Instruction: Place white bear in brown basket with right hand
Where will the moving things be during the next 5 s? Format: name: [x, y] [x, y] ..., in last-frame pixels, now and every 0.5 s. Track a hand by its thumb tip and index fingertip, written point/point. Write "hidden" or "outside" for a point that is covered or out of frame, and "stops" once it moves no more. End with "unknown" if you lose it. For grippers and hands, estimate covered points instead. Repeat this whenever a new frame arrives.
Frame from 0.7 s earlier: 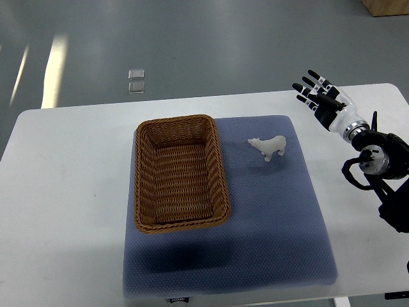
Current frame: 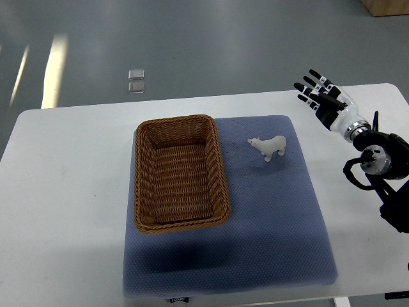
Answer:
white toy bear: [268, 147] [268, 147] [268, 147] [268, 147] [268, 147] [268, 147] [268, 147] [268, 143] [260, 134] [221, 112] [193, 129]
black and white robot hand: [304, 91]/[311, 71] [305, 89]/[310, 67] [306, 85]/[310, 62] [305, 78]/[310, 52] [286, 87]/[292, 54] [283, 118]/[277, 85] [280, 150]/[261, 115] [277, 151]/[262, 124] [267, 141]/[257, 123] [229, 120]/[217, 102] [207, 134]/[190, 118]

